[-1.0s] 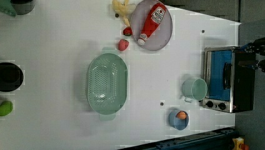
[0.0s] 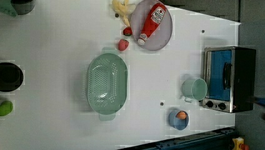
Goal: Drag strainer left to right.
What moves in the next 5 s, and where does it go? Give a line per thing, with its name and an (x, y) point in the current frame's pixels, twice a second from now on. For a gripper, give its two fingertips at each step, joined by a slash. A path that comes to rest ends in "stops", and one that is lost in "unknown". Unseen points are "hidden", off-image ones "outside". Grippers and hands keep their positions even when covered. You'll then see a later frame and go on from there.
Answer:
green oval strainer: (107, 84) (107, 84) (107, 84) (107, 84) (109, 86) (112, 85) (127, 85) (139, 84) (149, 81) (162, 82) (168, 79)
black robot gripper: (247, 99)/(261, 116) (161, 95)/(177, 112) (121, 87)/(132, 107) (109, 82)/(116, 102) (115, 77)/(120, 96) (118, 73)/(122, 92) (130, 75)/(132, 93) (141, 75)/(143, 93) (151, 74)/(153, 91) (160, 74)/(161, 91) (167, 71)/(168, 88)

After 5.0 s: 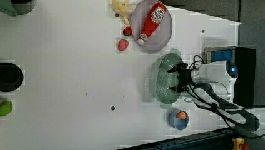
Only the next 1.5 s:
green oval strainer: (168, 78) (178, 81) stops
black robot gripper: (168, 71)/(169, 88) (177, 74)/(179, 89) (179, 72)/(184, 88) (202, 72)/(212, 91)

